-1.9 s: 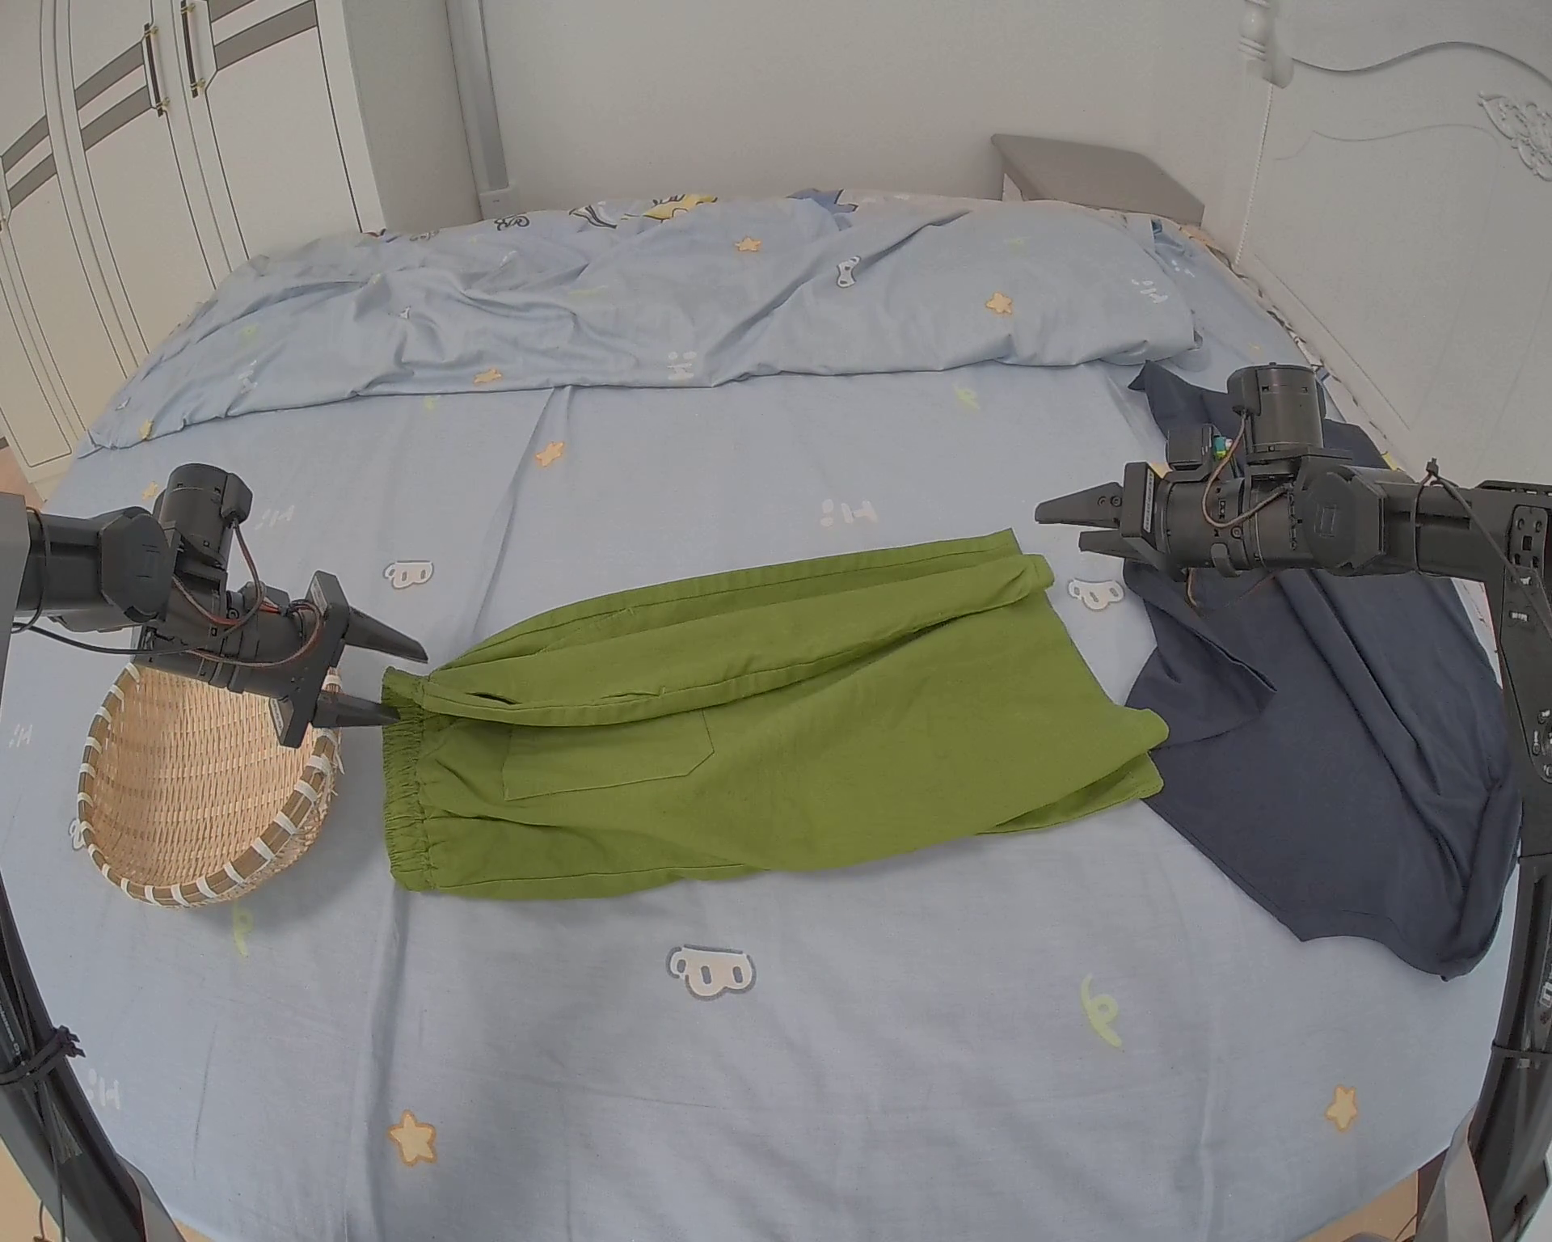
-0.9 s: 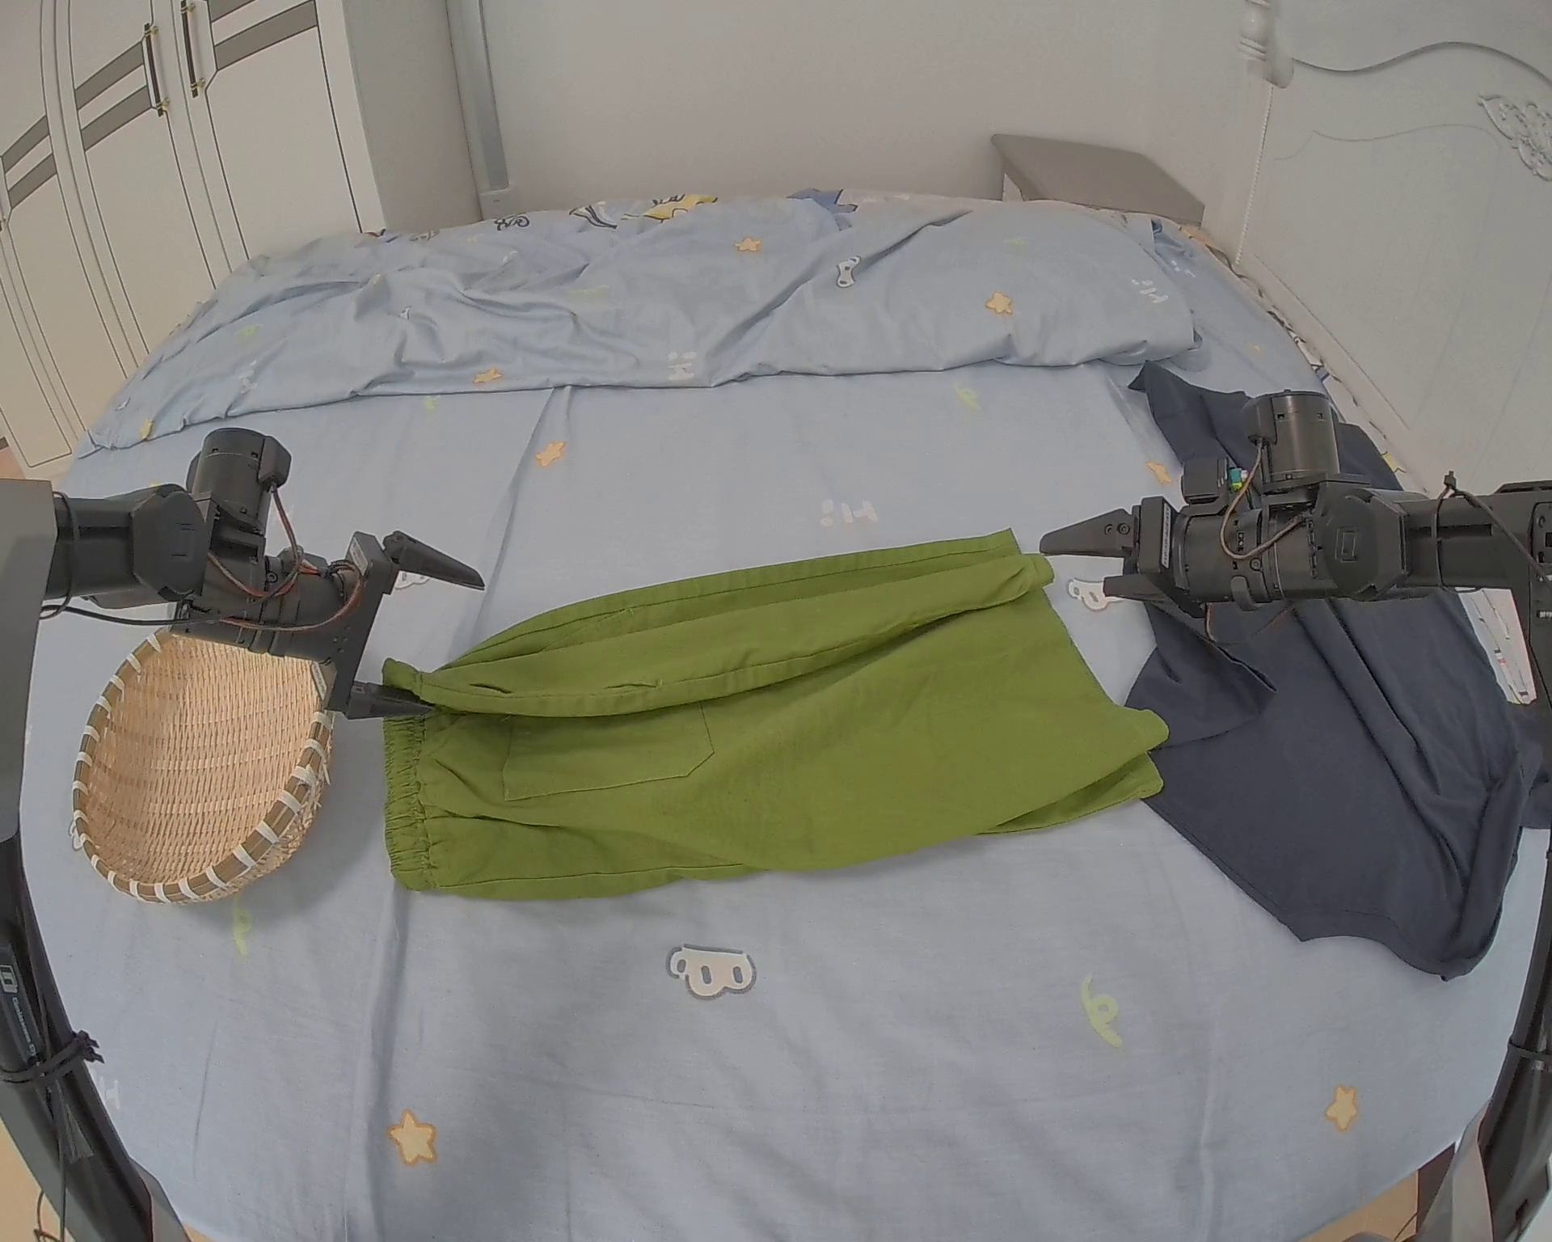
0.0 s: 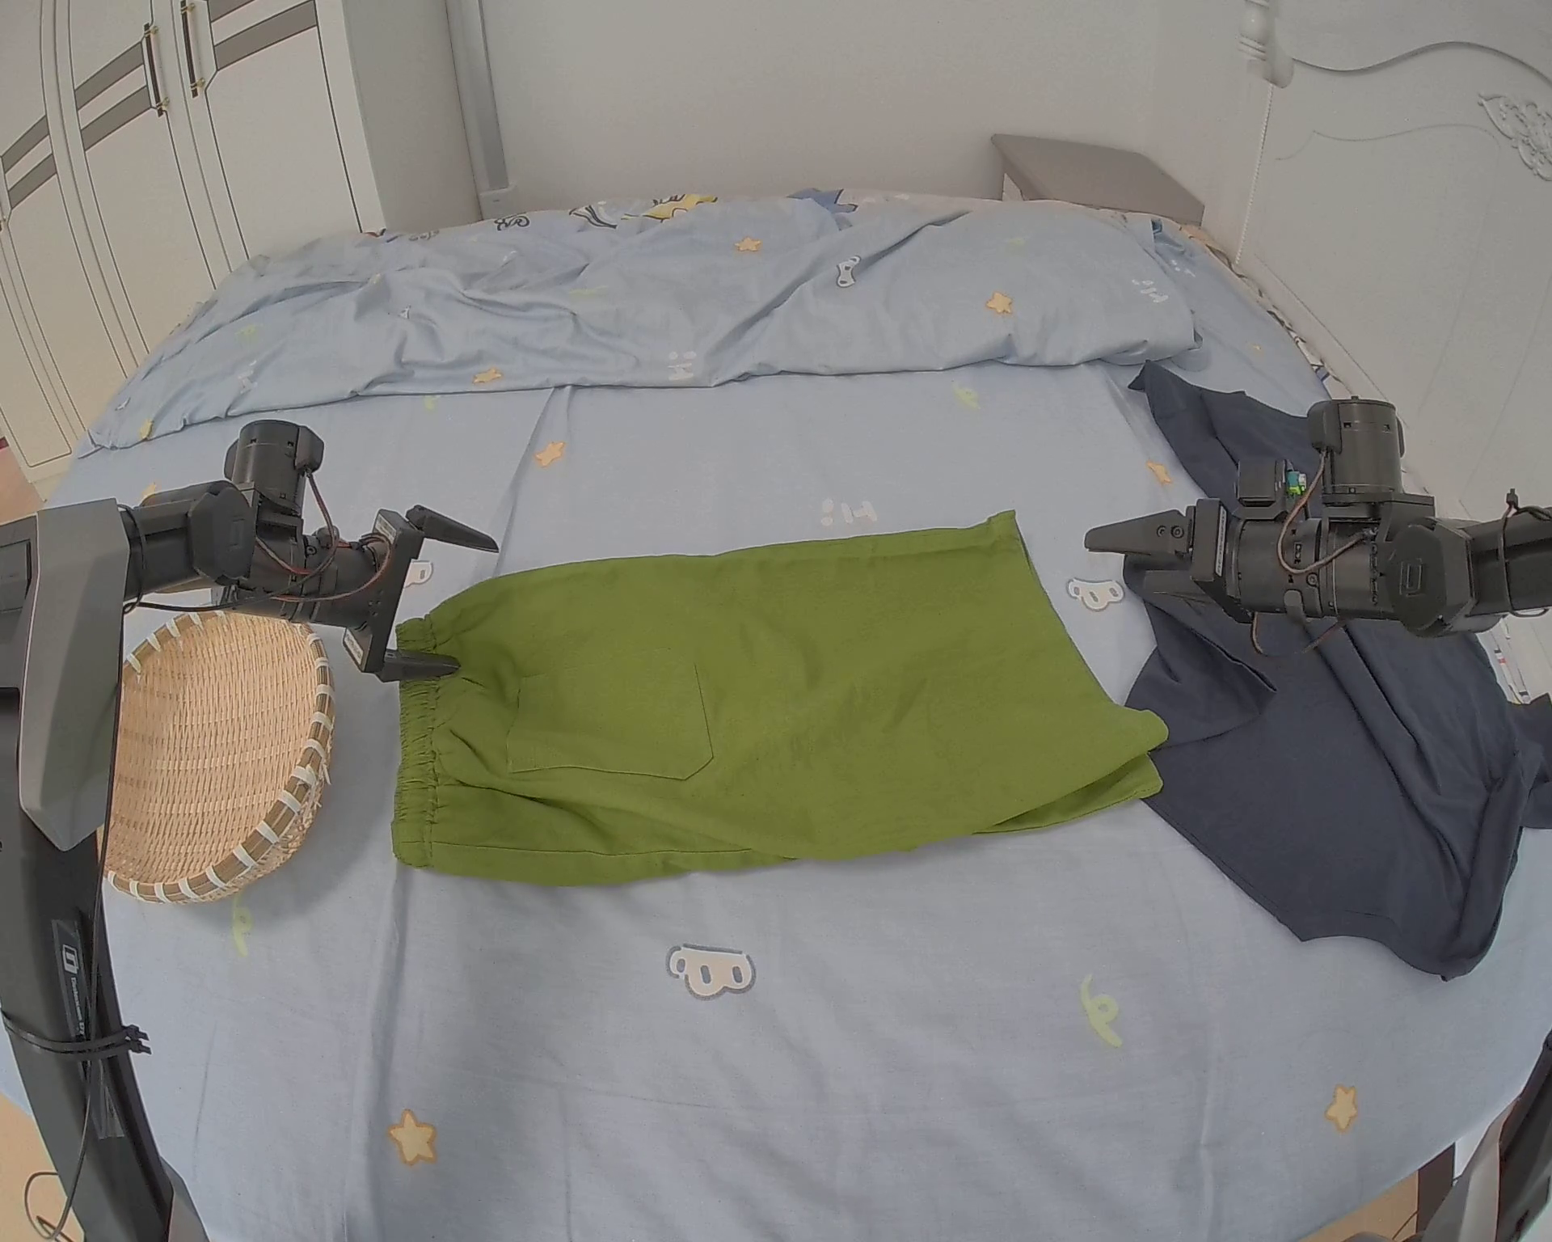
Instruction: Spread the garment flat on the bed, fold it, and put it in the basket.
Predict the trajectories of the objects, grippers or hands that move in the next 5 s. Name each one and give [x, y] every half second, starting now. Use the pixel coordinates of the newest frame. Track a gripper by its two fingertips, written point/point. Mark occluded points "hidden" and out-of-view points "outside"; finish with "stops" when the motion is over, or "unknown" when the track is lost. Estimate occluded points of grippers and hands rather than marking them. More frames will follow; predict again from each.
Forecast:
green shorts: [761, 706] [759, 706] [759, 706] [759, 706] [759, 706] [759, 706] [755, 707] [734, 714] [713, 720] [696, 726] [698, 731]
robot's left gripper: [448, 655]/[483, 545] [414, 694]/[459, 583] [376, 766]/[423, 686] [401, 795]/[452, 718] [405, 802]/[459, 738] [427, 790]/[479, 727] [449, 767]/[473, 724] [457, 749]/[463, 735] [381, 744]/[389, 732] stops
robot's right gripper: [1083, 546]/[1139, 584] [1128, 528]/[1173, 574] [1129, 545]/[1169, 589] [1128, 547]/[1168, 590] [1127, 551]/[1167, 594] [1126, 552]/[1166, 595] [1127, 543]/[1166, 586] [1125, 546]/[1165, 589] [1098, 617]/[1146, 661] [1044, 708]/[1099, 749] [1032, 765]/[1089, 812]

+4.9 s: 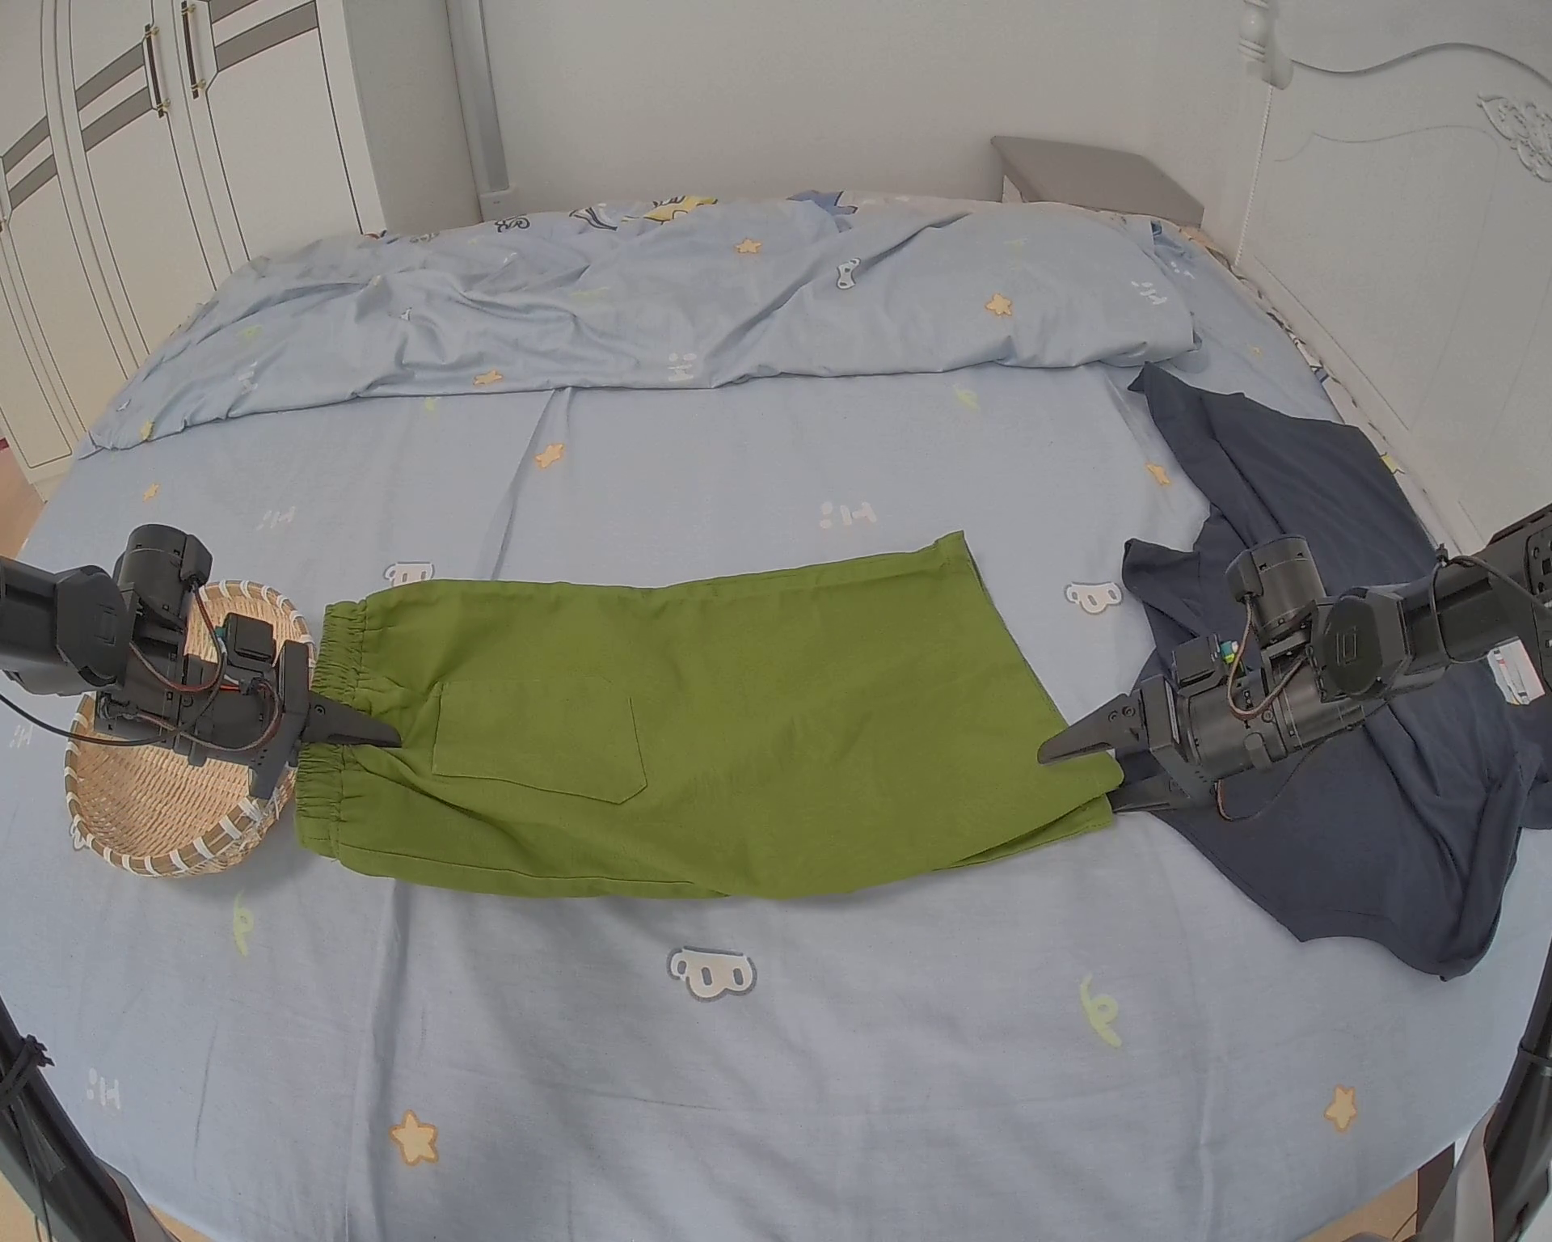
green shorts: [698, 730] [698, 733] [707, 798] [716, 864] [725, 939] [732, 1029] [718, 1033] [623, 1024] [611, 1016] [655, 1009] [748, 1013]
robot's left gripper: [381, 744]/[389, 733] [384, 746]/[392, 735] [385, 748]/[392, 737] [378, 783]/[386, 771] [342, 916]/[349, 907] [355, 1007]/[362, 1002] [343, 1014]/[352, 1010] [245, 965]/[257, 964] [250, 943]/[264, 945] [365, 932]/[384, 938] [640, 941]/[669, 944]
robot's right gripper: [1036, 763]/[1096, 809] [1019, 757]/[1066, 808] [1061, 773]/[1065, 779] [1097, 816]/[1101, 821] [1164, 1049]/[1166, 1050] [1164, 1130]/[1167, 1128] [1155, 1108]/[1180, 1100] [1201, 886]/[1237, 903] [1202, 858]/[1251, 866] stops

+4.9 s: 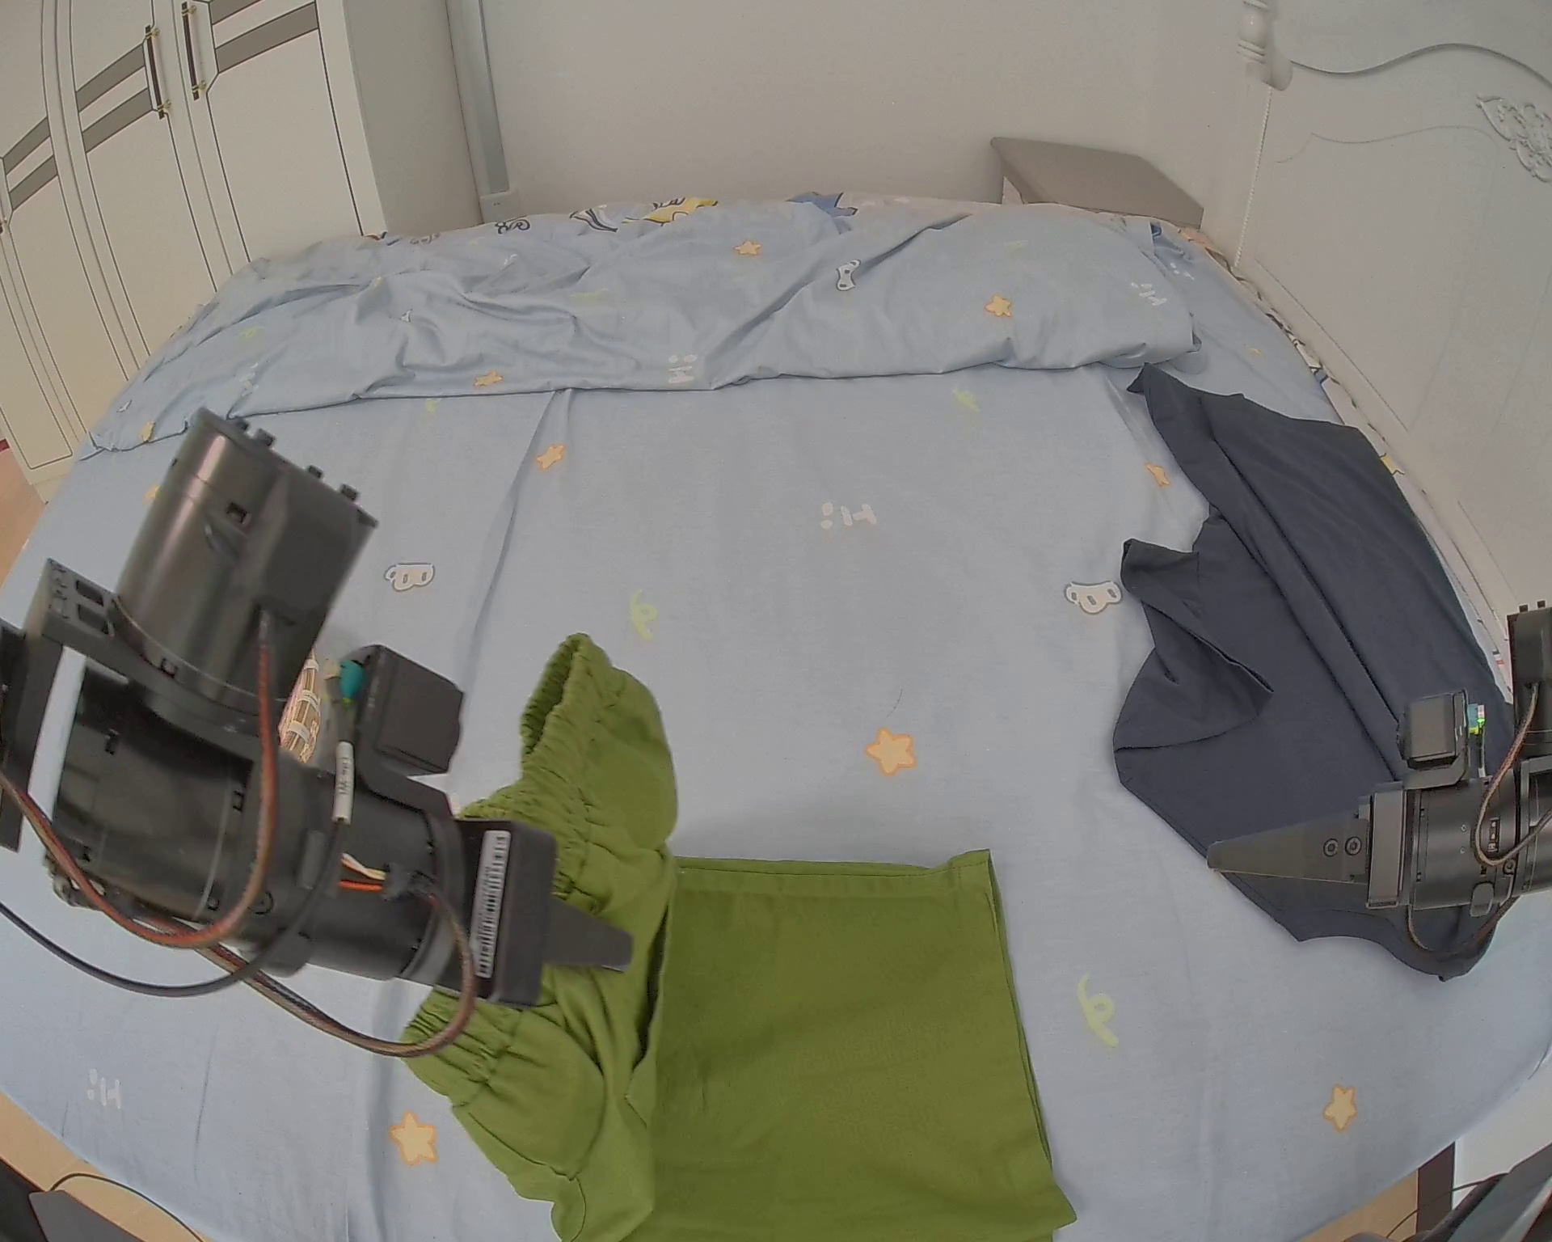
green shorts: [735, 1009] [803, 1029] [812, 1055] [812, 1055] [812, 1055] [812, 1055] [818, 1057] [825, 1058] [829, 1058] [818, 1051] [760, 1016]
robot's left gripper: [592, 929]/[619, 932] [790, 981]/[822, 983] [848, 1007]/[1018, 998] [762, 964]/[921, 896] [578, 1019]/[671, 984] [577, 1042]/[668, 1007] [546, 1038]/[632, 1002] [619, 1074]/[712, 1057] [660, 1069]/[761, 1047] [712, 1070]/[721, 1067] [684, 1007]/[692, 1003]
robot's right gripper: [1206, 861]/[1255, 864] [1206, 863]/[1256, 866] [1196, 879]/[1248, 879] [1145, 956]/[1199, 938] [967, 1119]/[1035, 1050] [845, 1195]/[937, 1126] [866, 1234]/[953, 1168] [913, 1216]/[989, 1153] [921, 1210]/[994, 1150] [921, 1200]/[996, 1147] [992, 944]/[1070, 953]

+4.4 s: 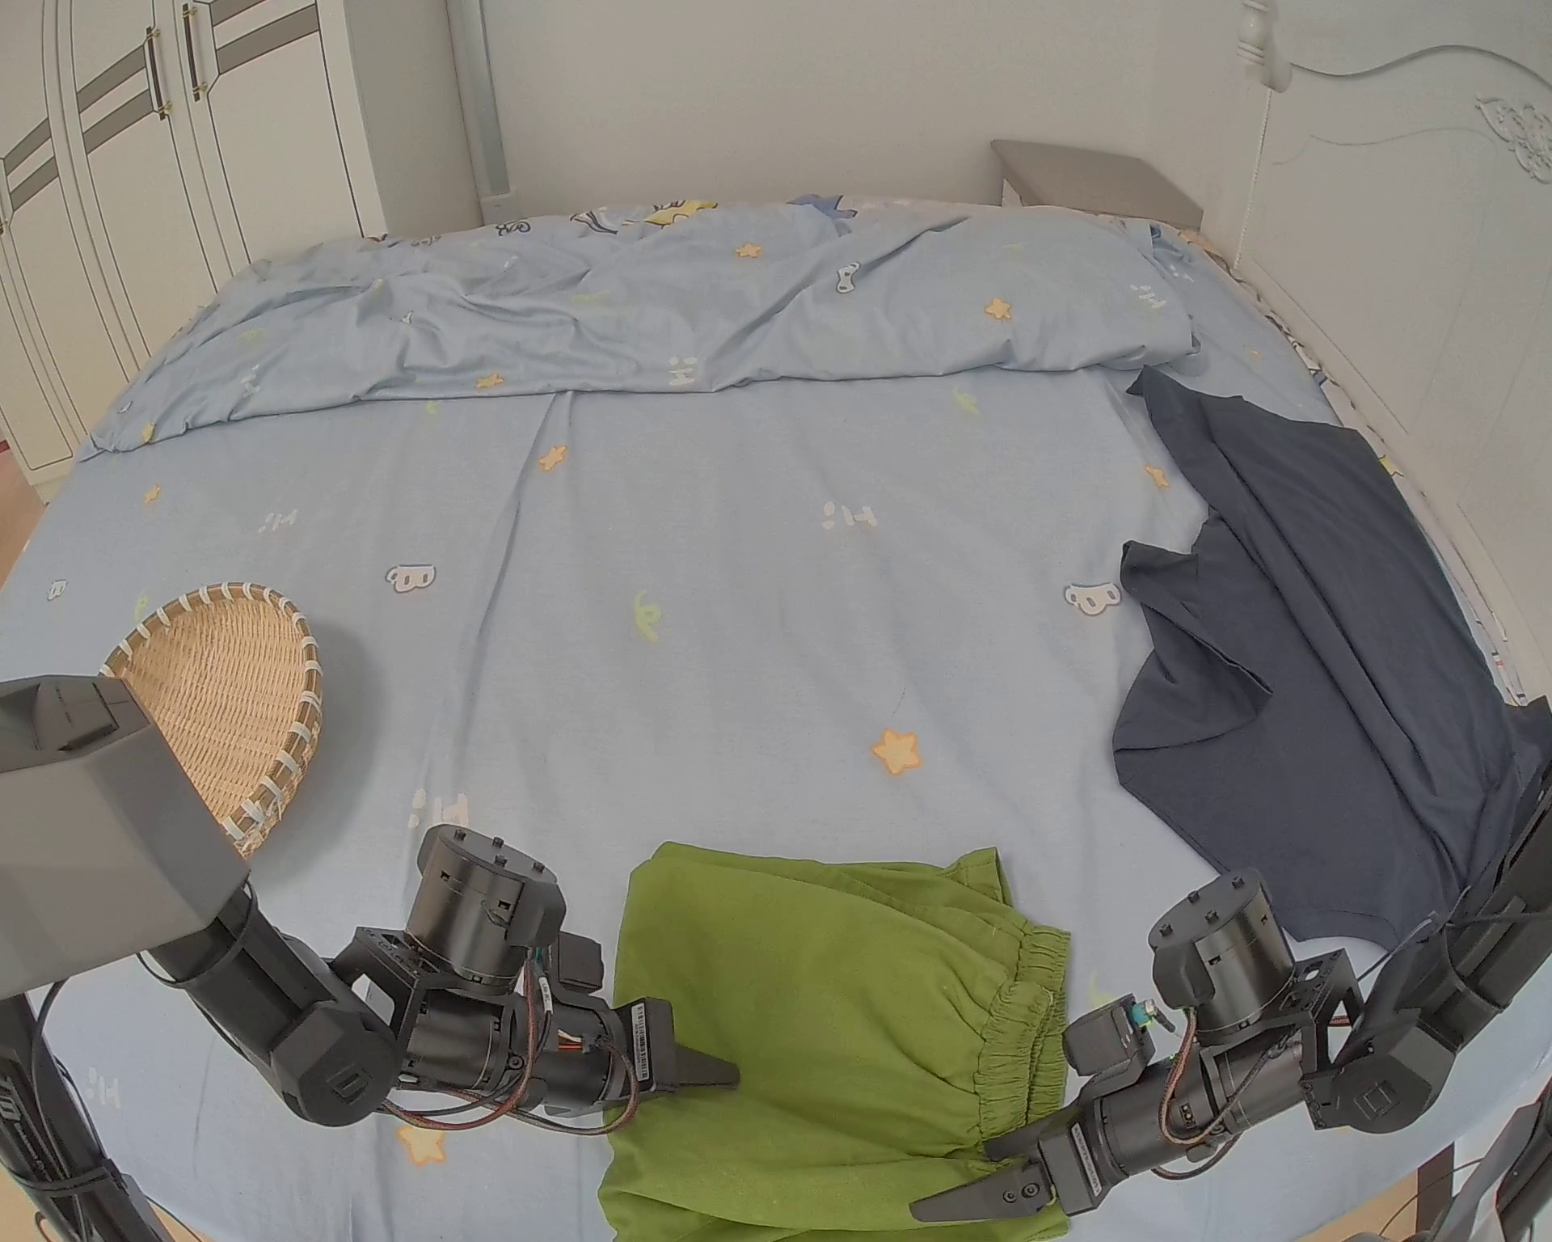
green shorts: [829, 1058] [772, 1023] [715, 988] [657, 953] [669, 969] [634, 975] [530, 824] [480, 664] [359, 602] [373, 706] [371, 717]
wicker basket: [194, 728] [202, 731] [210, 734] [218, 737] [296, 746] [333, 760] stops
robot's left gripper: [707, 1072]/[728, 1066] [690, 1026]/[698, 1023] [631, 962]/[640, 959] [586, 897]/[594, 893] [609, 922]/[619, 919] [590, 938]/[599, 937] [500, 794]/[509, 797] [443, 592]/[453, 593] [302, 499]/[311, 498] [274, 684]/[281, 680] [294, 803]/[301, 798]
robot's right gripper: [921, 1206]/[995, 1149] [970, 1008]/[1049, 1002] [1038, 808]/[1114, 844] [1039, 796]/[1116, 836] [1036, 803]/[1113, 840] [1043, 799]/[1119, 836] [1047, 799]/[1125, 833] [1055, 791]/[1133, 825] stops

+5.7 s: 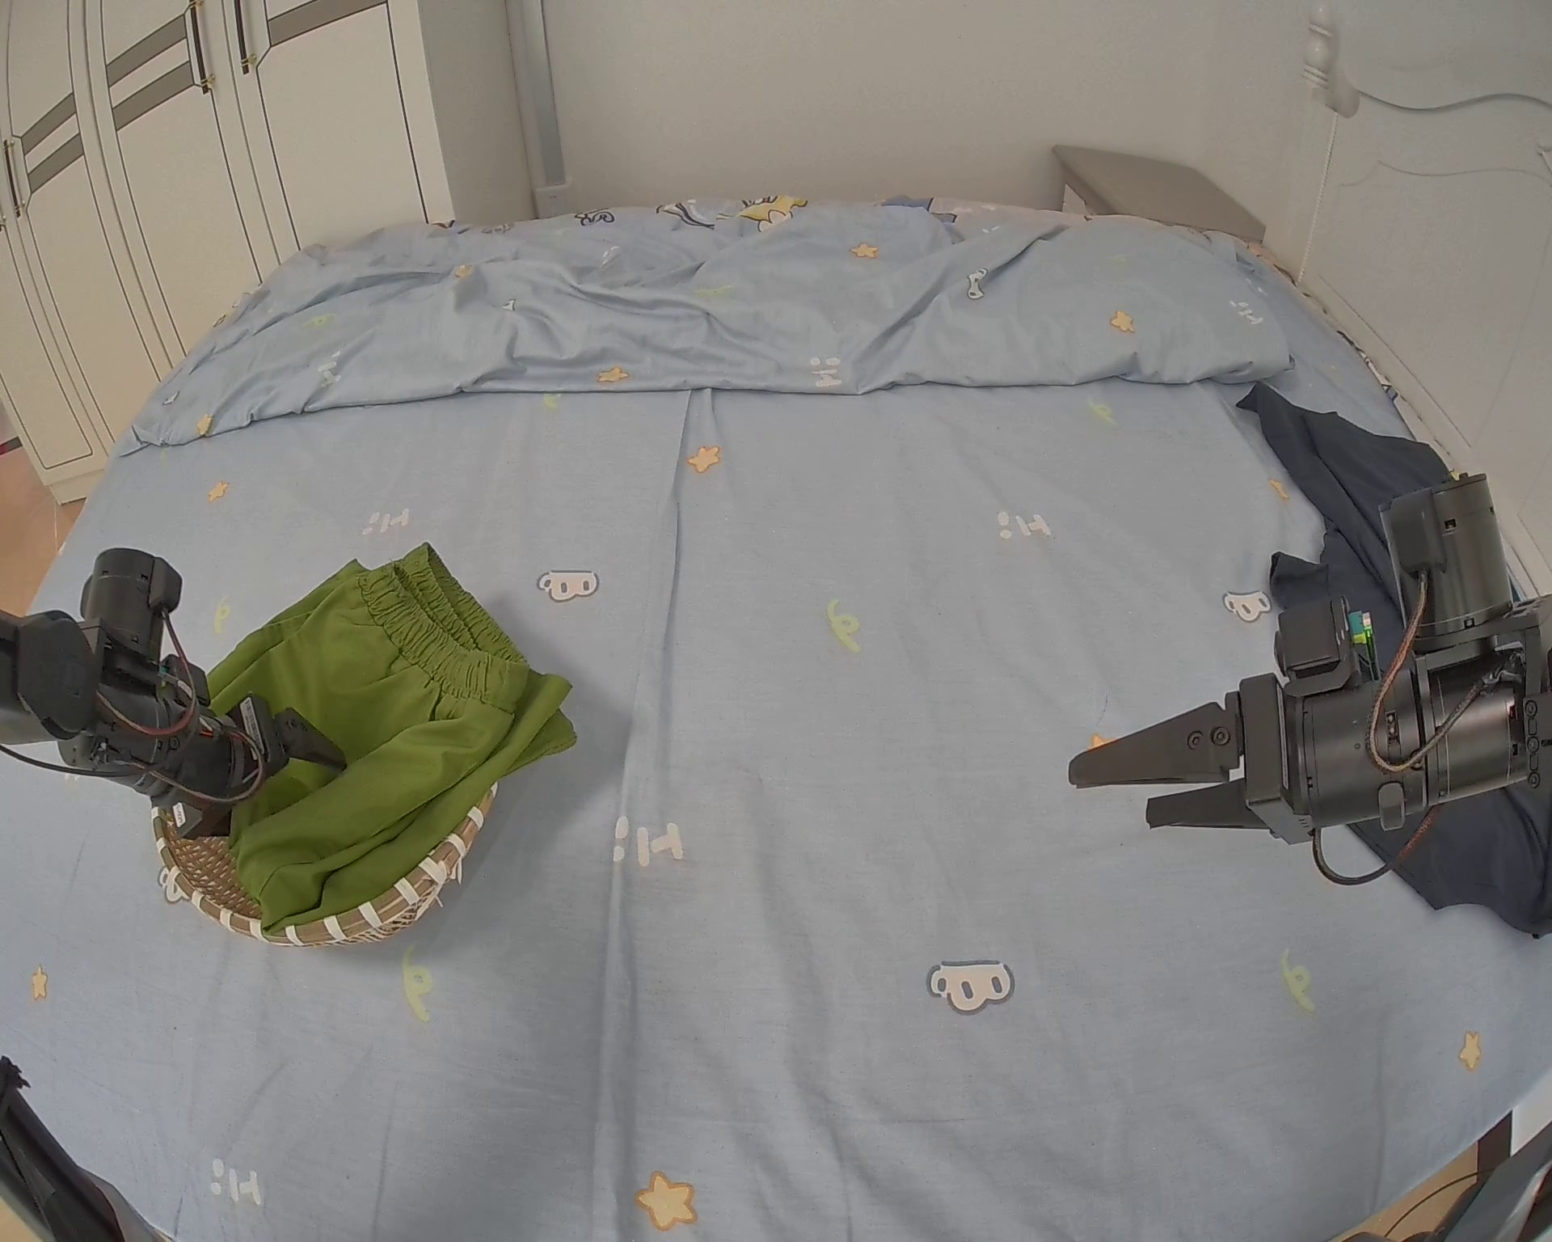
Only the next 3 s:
robot's left gripper: [255, 815]/[334, 754] [180, 735]/[267, 670] [43, 741]/[118, 693] [38, 999]/[95, 1025] [84, 1059]/[158, 1084] [54, 1036]/[153, 1080] [75, 1042]/[188, 1109]
robot's right gripper: [1067, 777]/[1141, 813] [1101, 754]/[1176, 785] [1322, 964]/[1365, 893] [1402, 1130]/[1453, 1024] [1416, 1131]/[1481, 1046] [1464, 1062]/[1529, 1003] [1459, 1054]/[1530, 1007]

